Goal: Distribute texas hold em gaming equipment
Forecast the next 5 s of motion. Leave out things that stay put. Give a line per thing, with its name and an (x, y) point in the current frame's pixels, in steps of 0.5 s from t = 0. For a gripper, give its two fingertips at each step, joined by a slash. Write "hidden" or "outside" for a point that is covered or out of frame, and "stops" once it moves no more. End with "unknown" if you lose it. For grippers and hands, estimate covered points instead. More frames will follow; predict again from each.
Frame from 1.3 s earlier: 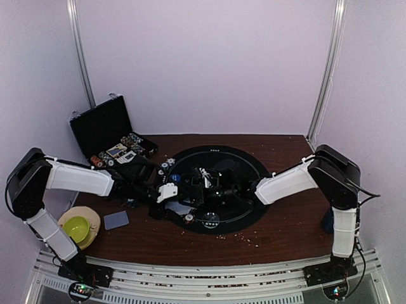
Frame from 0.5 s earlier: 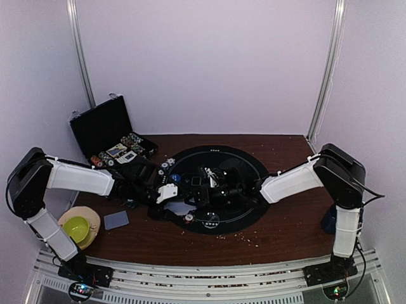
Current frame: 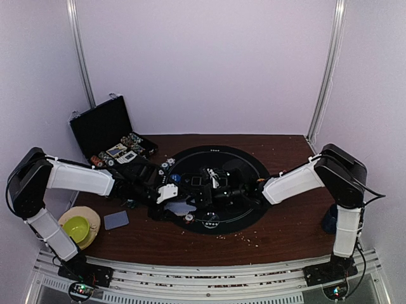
deck of blue-backed playing cards: (177, 206) (177, 206) (177, 206) (178, 205) (177, 203) (175, 199) (173, 192) (171, 187) stops
blue-backed playing card: (182, 206) (186, 202) (190, 197) (194, 193) (207, 181) (215, 177) (206, 177) (198, 173) hidden hidden hidden
blue-backed playing card: hidden hidden hidden (178, 205) (177, 203) (175, 199) (173, 191) (171, 187) stops
left gripper: (174, 214)/(181, 196) (174, 214)/(182, 196) (174, 213)/(182, 195) (174, 213)/(182, 195) (173, 211)/(182, 193) (172, 207)/(180, 189) (169, 201)/(178, 183) (167, 196)/(176, 178) stops
right gripper: (186, 201)/(187, 204) (190, 197)/(192, 200) (195, 193)/(196, 196) (200, 189)/(200, 191) (212, 178)/(212, 180) (220, 174)/(221, 176) (211, 175)/(211, 177) (194, 173)/(194, 175) (181, 176)/(182, 178) (177, 176)/(178, 178) (176, 176)/(177, 178)

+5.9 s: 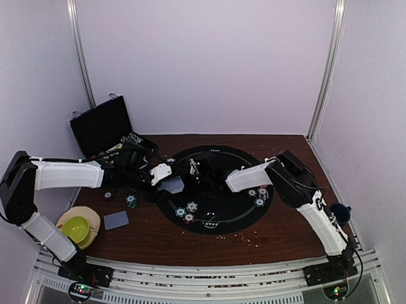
deck of blue-backed playing cards: (171, 185) (171, 185) (171, 185) (171, 185) (170, 185) (169, 185) (169, 186) (171, 186) (172, 188) (173, 193) (174, 198)
blue-backed playing card: (171, 184) (171, 184) (171, 184) (171, 184) (170, 184) (169, 184) (169, 185) (171, 186) (172, 187) (173, 192) (174, 197)
left gripper: (167, 194)/(176, 176) (167, 194)/(176, 176) (167, 194)/(176, 176) (167, 194)/(176, 176) (167, 194)/(176, 176) (166, 194)/(174, 175) (166, 194)/(174, 176) (168, 195)/(176, 177) (169, 196)/(177, 179) (170, 201)/(179, 183) (171, 205)/(179, 188)
right gripper: (178, 175)/(179, 177) (177, 175)/(177, 177) (175, 174)/(175, 176) (174, 173)/(174, 176) (172, 171)/(173, 175) (167, 169)/(169, 175) (164, 169)/(167, 177) (177, 167)/(179, 176) (201, 165)/(203, 178) (189, 178)/(191, 189) (179, 183)/(181, 194)

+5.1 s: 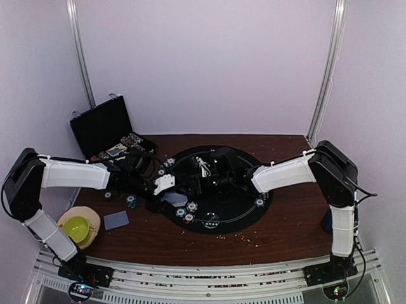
blue-backed playing card: (174, 198) (175, 198) (176, 198) (179, 198) (186, 192) (203, 178) (234, 159) (249, 160) (255, 165) (257, 168) (256, 169)
right gripper: (178, 184)/(180, 194) (180, 186)/(181, 196) (182, 190)/(183, 195) (184, 191)/(185, 193) (191, 186)/(192, 188) (208, 173)/(208, 175) (240, 154)/(240, 156) (253, 156)/(254, 158) (259, 161)/(260, 163) (263, 162)/(264, 166) (259, 146)/(263, 152)

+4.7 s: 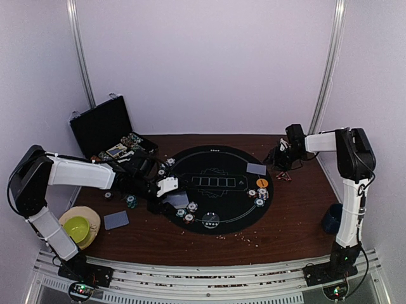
right gripper: (263, 160)/(266, 166) (256, 133)/(261, 139) (214, 164)/(217, 174) (187, 183)/(189, 195) (183, 185)/(184, 196) (177, 191)/(180, 200) (179, 196)/(182, 202) (183, 196)/(184, 202) (177, 197)/(179, 202) (179, 195)/(180, 199) (182, 194)/(184, 197)

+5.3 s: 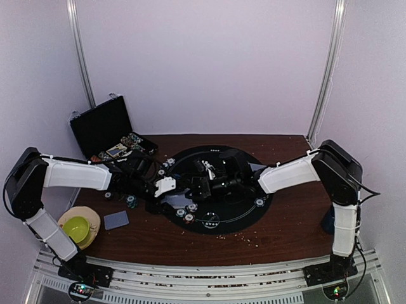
blue-backed playing card: (180, 199) (190, 198) (228, 184) (244, 198) (235, 212) (231, 214) stops
right gripper: (185, 194)/(186, 196) (195, 193)/(196, 195) (235, 183)/(235, 185) (248, 199)/(248, 200) (239, 214)/(240, 216) (232, 217)/(234, 221) (228, 213)/(230, 220) (225, 205)/(226, 216) (215, 197)/(216, 210) (197, 189)/(198, 202) (183, 185)/(185, 197)

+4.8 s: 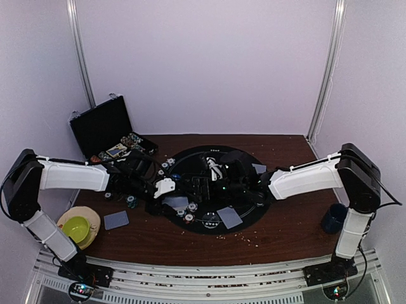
right gripper: (185, 184)/(187, 196) (181, 186)/(183, 198) (177, 189)/(179, 199) (180, 195)/(182, 202) (183, 196)/(185, 202) (184, 196)/(186, 202) (184, 200)/(186, 204) (185, 202)/(186, 205) (186, 202)/(188, 205) (188, 200)/(191, 205) (183, 203)/(185, 207)

